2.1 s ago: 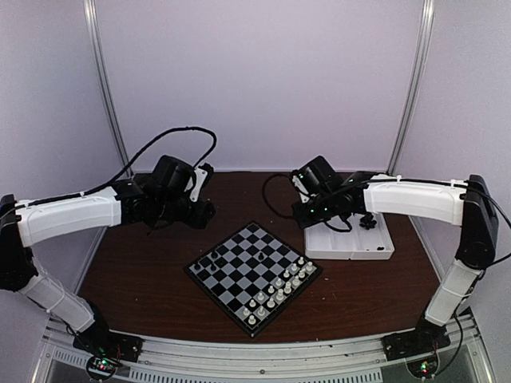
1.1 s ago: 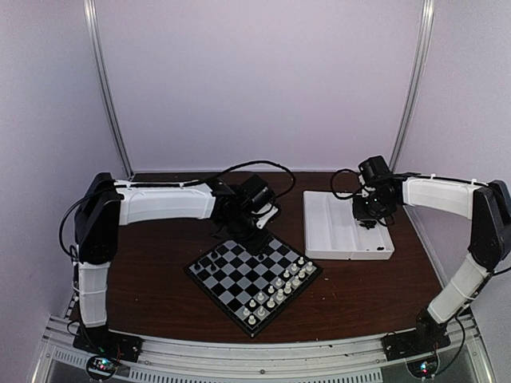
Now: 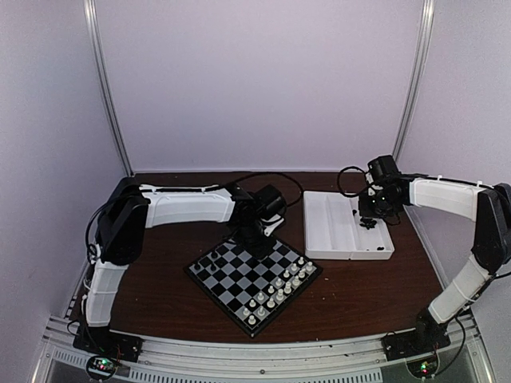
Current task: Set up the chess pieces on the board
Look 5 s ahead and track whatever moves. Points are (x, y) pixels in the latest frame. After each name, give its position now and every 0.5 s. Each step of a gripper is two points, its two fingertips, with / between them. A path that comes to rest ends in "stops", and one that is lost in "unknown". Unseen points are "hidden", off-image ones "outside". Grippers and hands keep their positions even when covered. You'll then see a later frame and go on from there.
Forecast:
black pawn: (261, 256) (260, 255) (251, 256) (237, 259) (231, 256) stops
left gripper: (259, 258)/(264, 255) (258, 256)/(263, 253) (248, 257)/(254, 254) (235, 260)/(240, 256) (229, 258)/(234, 255) (227, 257)/(232, 254) (227, 257)/(232, 254) (227, 257)/(234, 253) (228, 256)/(236, 252) (230, 243)/(240, 236) (230, 226)/(240, 215)

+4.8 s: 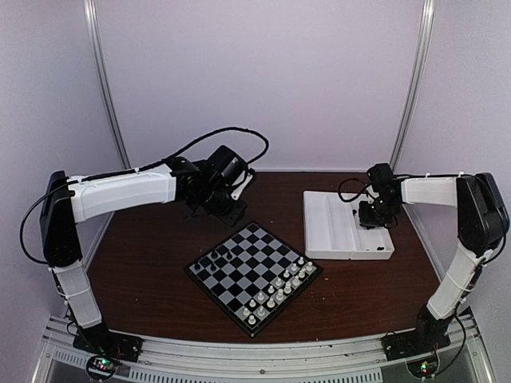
left gripper: (232, 226)/(243, 215) (225, 225)/(236, 213) (225, 224)/(236, 212) (225, 224)/(236, 212) (223, 224)/(234, 211) (221, 225)/(233, 212) stops

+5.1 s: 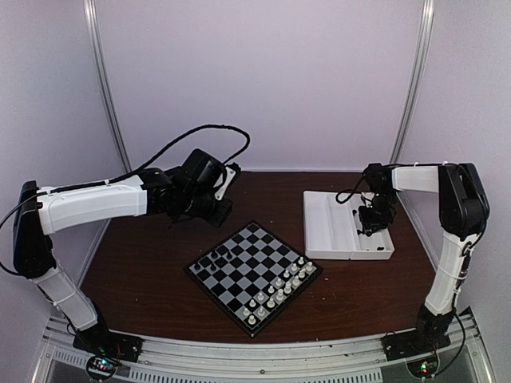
tall black chess piece: (368, 232) (368, 232) (369, 232) (370, 232) (370, 232) (370, 230) (371, 224) (328, 214) (296, 205) (284, 197) (280, 198)
left gripper: (218, 227)/(230, 212) (218, 227)/(230, 212) (218, 227)/(230, 212) (218, 227)/(230, 212) (218, 227)/(230, 212) (218, 227)/(230, 212) (218, 227)/(230, 212) (233, 224)/(245, 211) (268, 196)/(271, 190) (279, 192)/(280, 187) (279, 194)/(280, 190)
right gripper: (367, 234)/(363, 225) (367, 234)/(363, 225) (369, 230)/(365, 222) (372, 234)/(367, 226) (371, 234)/(366, 228) (370, 232)/(367, 227) (371, 226)/(369, 221) (328, 215)/(326, 211) (296, 206)/(295, 202) (285, 200)/(284, 197) (281, 200)/(280, 197)

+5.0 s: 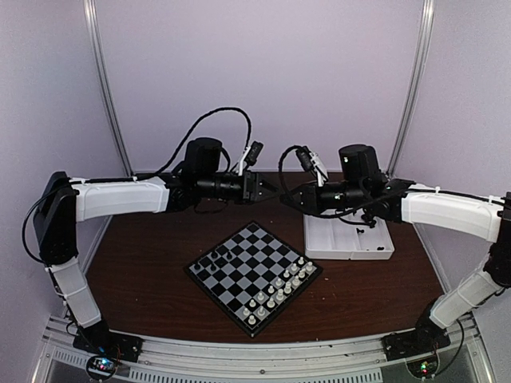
tall black chess piece: (280, 198) (279, 198) (270, 209) (234, 229) (222, 239) (227, 238) (236, 238) stops
left gripper: (279, 194)/(279, 190) (279, 193)/(279, 191) (270, 205)/(273, 201) (235, 225)/(238, 222) (222, 237)/(226, 233) (227, 235)/(231, 232) (235, 237)/(239, 234) (237, 237)/(241, 234) (237, 237)/(241, 234) (236, 240)/(243, 234) (236, 238)/(246, 229)
right gripper: (281, 200)/(280, 197) (279, 200)/(279, 197) (284, 205)/(283, 200) (327, 220)/(315, 199) (330, 220)/(320, 199) (331, 221)/(320, 199) (331, 221)/(321, 199) (332, 220)/(322, 199) (332, 220)/(322, 199) (332, 221)/(322, 199) (335, 222)/(326, 202)

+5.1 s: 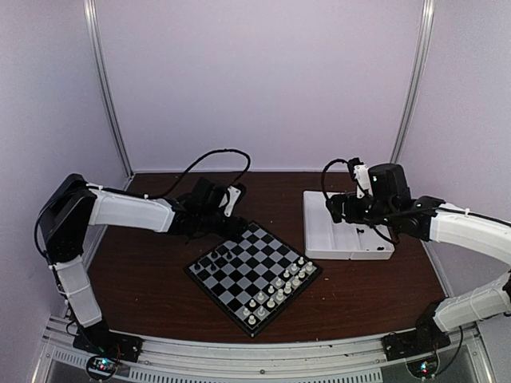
black pawn: (360, 231) (360, 231) (360, 231) (360, 231) (360, 231) (360, 230) (361, 228) (364, 221) hidden (307, 203) (261, 239)
left gripper: (236, 238)/(247, 228) (233, 224)/(246, 208) (229, 222)/(243, 205) (224, 222)/(240, 203) (220, 223)/(236, 205) (217, 226)/(233, 207) (216, 227)/(232, 208) (216, 227)/(232, 208) (215, 228)/(232, 208) (214, 229)/(231, 209) (211, 233)/(226, 214)
right gripper: (335, 223)/(327, 203) (366, 218)/(363, 208) (372, 222)/(367, 212) (372, 227)/(365, 216) (370, 232)/(361, 219) (366, 233)/(359, 224) (362, 229)/(358, 226) (365, 223)/(361, 219) (360, 203)/(357, 199) (311, 204)/(309, 199) (261, 239)/(260, 235)

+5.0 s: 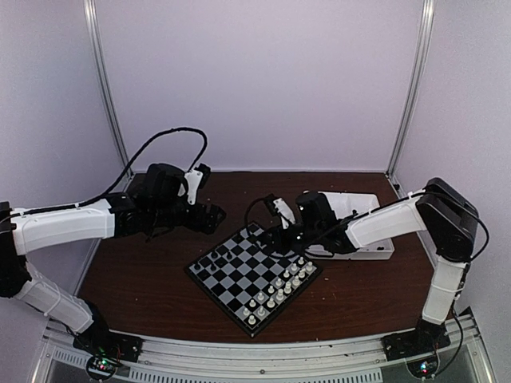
black pawn: (257, 242) (248, 253) (249, 252) (253, 249) (253, 251) (253, 250) (253, 249) (253, 246) (253, 243) (262, 244) (271, 243)
left gripper: (211, 233)/(225, 215) (209, 236)/(223, 218) (209, 237)/(222, 219) (207, 240)/(220, 223) (202, 235)/(214, 218) stops
right gripper: (258, 242)/(256, 238) (249, 252)/(248, 249) (250, 252)/(248, 248) (254, 249)/(252, 246) (255, 251)/(253, 247) (255, 250)/(253, 247) (255, 249)/(253, 246) (254, 246)/(252, 242) (255, 244)/(253, 240) (264, 245)/(261, 241) (274, 246)/(270, 242)

